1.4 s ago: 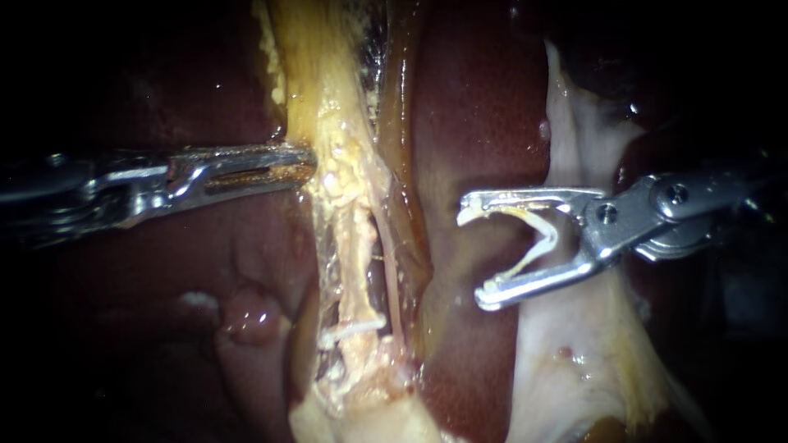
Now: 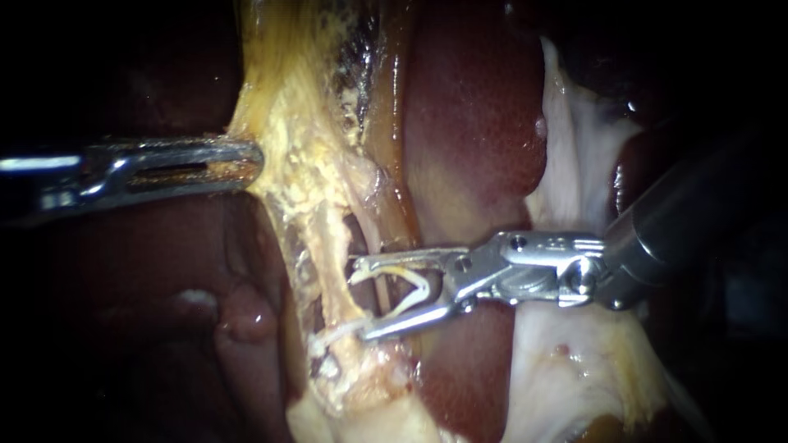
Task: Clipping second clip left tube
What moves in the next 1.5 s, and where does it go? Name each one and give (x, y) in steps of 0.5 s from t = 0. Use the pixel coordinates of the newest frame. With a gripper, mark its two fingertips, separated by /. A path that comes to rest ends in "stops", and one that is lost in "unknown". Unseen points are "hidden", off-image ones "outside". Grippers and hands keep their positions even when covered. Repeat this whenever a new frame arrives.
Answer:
white surgical clip: (392, 294) (364, 308) (348, 319) (340, 329)
right gripper: (352, 262)/(363, 335) (335, 274)/(326, 347) (324, 287)/(309, 358) (316, 300)/(304, 369)

